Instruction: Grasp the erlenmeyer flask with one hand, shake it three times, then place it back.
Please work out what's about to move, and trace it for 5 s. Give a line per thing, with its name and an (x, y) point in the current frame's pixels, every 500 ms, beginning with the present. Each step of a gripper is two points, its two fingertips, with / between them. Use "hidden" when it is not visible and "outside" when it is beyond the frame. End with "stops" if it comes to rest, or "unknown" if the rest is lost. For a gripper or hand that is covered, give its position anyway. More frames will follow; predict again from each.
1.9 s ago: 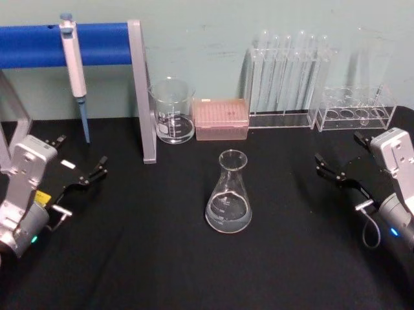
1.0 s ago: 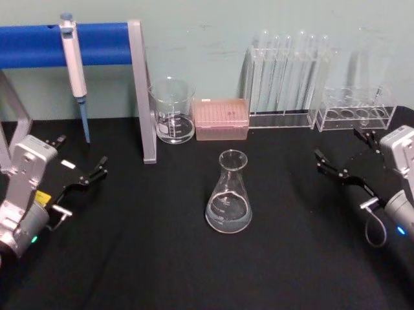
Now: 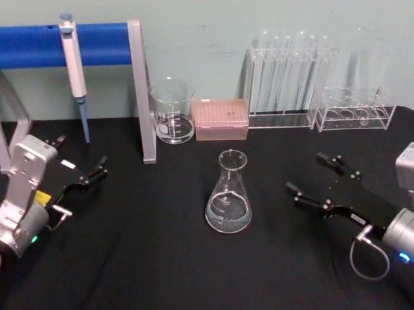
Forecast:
robot's right gripper: (289, 188)/(318, 160) (266, 199)/(291, 169) (250, 200)/(273, 170) (238, 194)/(260, 165) (228, 187)/(249, 158) (221, 185)/(240, 156) (219, 183)/(239, 154) (219, 183)/(239, 155) (219, 183)/(239, 155) (219, 183)/(238, 155) (223, 176)/(234, 160)

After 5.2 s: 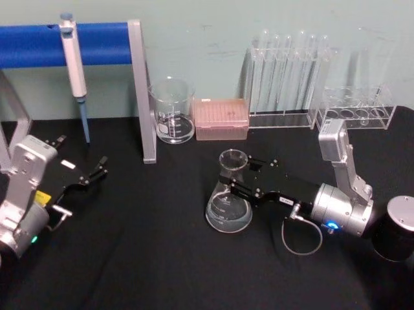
glass erlenmeyer flask: (230, 194) (232, 186) (236, 172) (249, 142) (251, 138) (229, 148) (218, 153) (272, 127) (313, 120) (268, 132) (225, 149)
robot's right gripper: (224, 175)/(233, 162) (224, 175)/(233, 162) (232, 149)/(243, 138) (247, 119)/(262, 109) (249, 116)/(264, 106) (215, 133)/(229, 120) (207, 135)/(220, 121) (281, 102)/(297, 94) (320, 97)/(338, 92) (270, 110)/(286, 101) (214, 133)/(226, 119)

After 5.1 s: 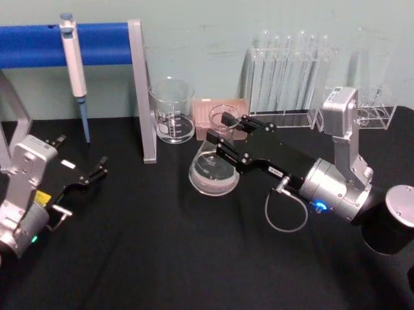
glass erlenmeyer flask: (216, 153) (239, 143) (294, 131) (277, 139) (240, 153) (220, 161) (220, 165) (223, 170) (225, 177) (227, 185) (227, 188)
robot's right gripper: (212, 134)/(225, 120) (233, 123)/(247, 111) (298, 107)/(314, 100) (299, 110)/(315, 103) (234, 132)/(248, 122) (216, 140)/(228, 128) (215, 143)/(227, 131) (218, 149)/(230, 137) (221, 157)/(232, 145) (221, 165)/(232, 153) (221, 169)/(231, 157)

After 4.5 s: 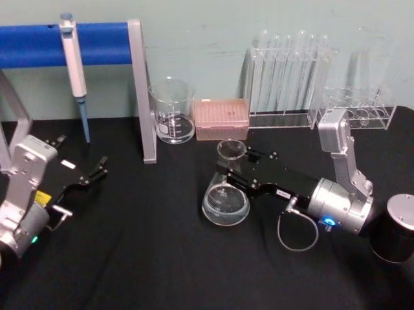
glass erlenmeyer flask: (227, 185) (227, 188) (226, 191) stops
robot's right gripper: (221, 165)/(232, 153) (221, 169)/(231, 157) (220, 171)/(230, 159) (219, 173)/(229, 160) (219, 173)/(229, 161) (220, 173)/(229, 161) (218, 175)/(231, 159) (214, 181)/(235, 155) (214, 181)/(235, 154) (215, 184)/(236, 158) (228, 193)/(248, 165)

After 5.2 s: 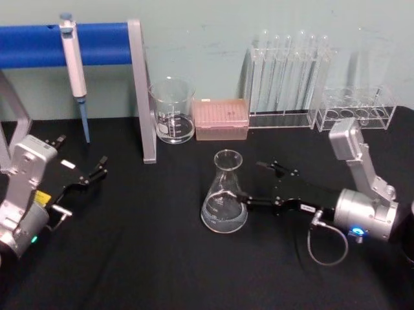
robot's right gripper: (240, 195)/(260, 168) (273, 162)/(299, 142) (273, 132)/(306, 117) (277, 139)/(311, 128) (278, 150)/(311, 140) stops

